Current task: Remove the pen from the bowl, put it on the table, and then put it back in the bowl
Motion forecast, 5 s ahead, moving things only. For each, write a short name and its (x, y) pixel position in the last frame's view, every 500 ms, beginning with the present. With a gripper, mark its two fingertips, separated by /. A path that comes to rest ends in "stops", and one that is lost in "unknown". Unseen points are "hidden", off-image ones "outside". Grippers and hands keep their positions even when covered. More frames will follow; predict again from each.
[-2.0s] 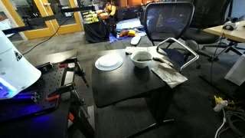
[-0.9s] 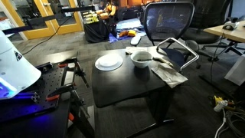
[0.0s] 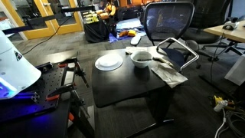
gripper: (118, 6)/(129, 3) (120, 8)/(131, 5) (125, 12)/(137, 8) (130, 26)/(141, 21) (131, 38)/(141, 33) (134, 46)/(144, 41) (138, 51)/(148, 46) (138, 56)/(145, 52) (138, 58)/(146, 54) (140, 60)/(147, 57) (145, 61)/(146, 60)

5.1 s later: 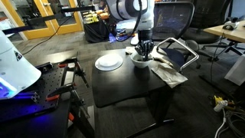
black pen: (145, 60) (147, 54) (148, 47) (139, 47) (130, 57) (126, 64) (125, 72) (127, 78) stops
gripper: (145, 61)/(146, 60) (147, 55)/(148, 54) (148, 48)/(149, 47) (140, 48)/(142, 47) (129, 58)/(130, 57) (125, 66)/(127, 65) (125, 74)/(127, 72) (124, 76)/(132, 70) (125, 74)/(136, 67) stops

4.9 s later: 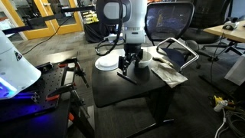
black pen: (127, 78) (127, 78) (127, 78) (127, 78) (127, 77) (130, 73) (133, 75) (136, 73) (138, 63) (140, 54) (143, 51)
gripper: (126, 75)/(136, 68) (128, 78)/(139, 70) (128, 80)/(138, 72) (129, 82)/(140, 74) (135, 80)/(140, 76) (137, 79)/(139, 77) (139, 82)/(141, 80) (143, 80)/(145, 79) (146, 71)/(148, 70) (148, 61)/(150, 59) (152, 55)/(154, 53)

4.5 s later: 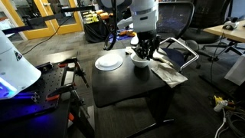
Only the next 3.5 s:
black pen: (140, 54) (143, 51) (145, 48) (146, 48) (146, 50) (147, 52) (147, 54) (144, 60)
gripper: (148, 61)/(151, 59) (152, 55)/(154, 53) (155, 50)/(157, 48) (154, 47)/(156, 46) (155, 50)/(157, 48) (157, 52)/(158, 50) (156, 53)/(158, 51) (154, 56)/(159, 49)

